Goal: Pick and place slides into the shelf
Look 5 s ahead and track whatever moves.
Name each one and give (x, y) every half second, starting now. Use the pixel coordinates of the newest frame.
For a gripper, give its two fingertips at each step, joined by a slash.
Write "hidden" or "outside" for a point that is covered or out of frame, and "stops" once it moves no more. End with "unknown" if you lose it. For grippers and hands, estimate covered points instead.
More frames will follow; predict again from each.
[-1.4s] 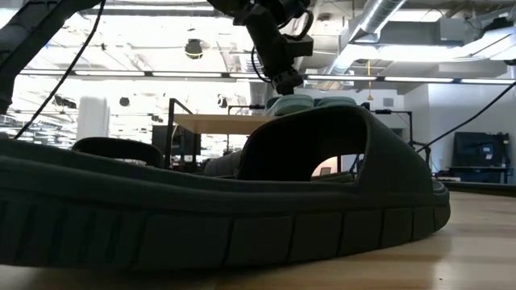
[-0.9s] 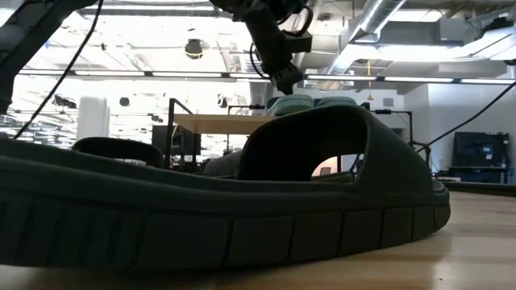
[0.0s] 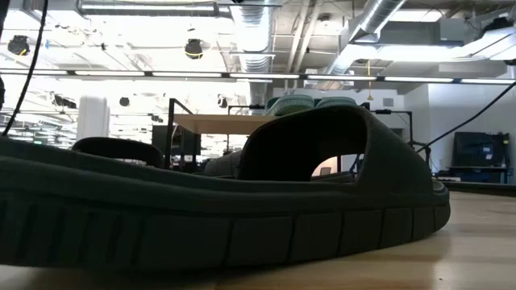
robot's left gripper: (239, 3)/(244, 4) outside outside/(160, 0) (119, 22)/(117, 20) (116, 31)/(115, 28) (73, 35)/(67, 29) outside outside outside outside (34, 9)/outside
robot's right gripper: outside outside outside outside (388, 18)/(374, 22) (372, 0)/(361, 7) outside/(356, 1) outside/(356, 1) outside/(357, 3) outside/(351, 4) outside

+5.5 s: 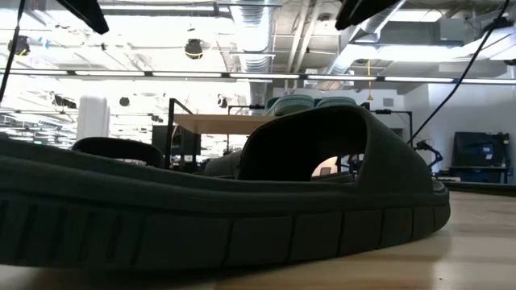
robot's left gripper: (107, 30)/(102, 22) (79, 40)/(74, 34) (27, 26)/(21, 17) (93, 32)/(90, 30) (191, 49)/(195, 45) (252, 78)/(260, 74) (282, 113)/(292, 115) (279, 123)/(291, 126) (269, 124)/(281, 126) (250, 118)/(262, 122) (254, 121)/(266, 125)
robot's right gripper: (352, 23)/(337, 30) (323, 4)/(306, 13) (307, 29)/(292, 38) (303, 57)/(292, 63) (344, 21)/(337, 30) outside outside outside stops

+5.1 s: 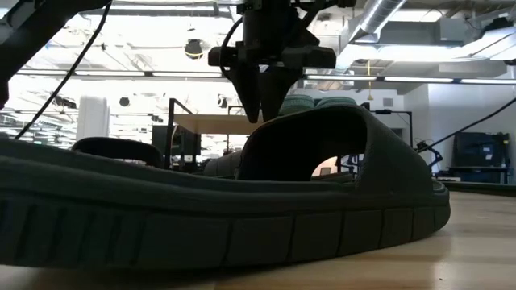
dark gray slide sandal: (270, 168) (270, 168) (270, 167) (268, 166) (267, 165) (266, 164) (265, 167) (265, 168) (263, 141) (260, 107) (255, 80)
robot's left gripper: (254, 122)/(267, 125) (246, 140)/(260, 147) (239, 147)/(252, 155) (236, 150)/(248, 158) (243, 151)/(244, 151) (248, 143)/(248, 144) (235, 146)/(246, 157) (234, 150)/(245, 159) (219, 161)/(225, 170) (231, 148)/(231, 148) (243, 87)/(243, 87)

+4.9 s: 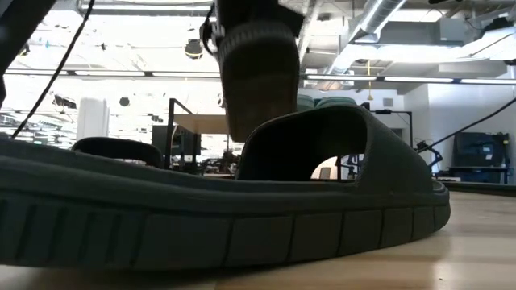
dark gray slide sandal: (258, 81) (243, 76) (227, 71) (221, 80) (219, 95) (214, 100) (208, 103) (205, 103) (204, 104) (203, 103) (203, 100)
robot's left gripper: (241, 103)/(241, 103) (244, 46)/(244, 46) (224, 62)/(224, 62) (218, 79)/(218, 79) (216, 98)/(216, 98) (211, 103)/(211, 103) (205, 107)/(205, 107) stops
robot's right gripper: outside/(429, 4) outside/(426, 6) (425, 1)/(424, 8) stops

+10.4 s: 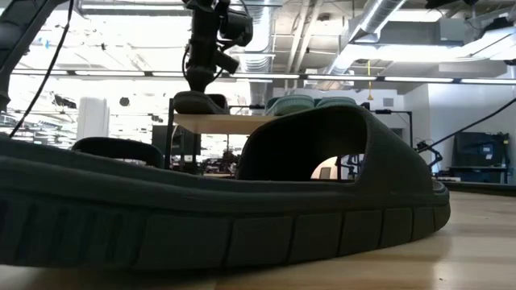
robot's left gripper: (199, 104)/(198, 107) (197, 97)/(198, 100) (193, 96)/(195, 99) (193, 96)/(195, 98) (190, 95)/(191, 98) (191, 93)/(192, 96) (190, 87)/(190, 90) (190, 58)/(192, 59) (192, 27)/(196, 27) (190, 2)/outside (186, 3)/outside

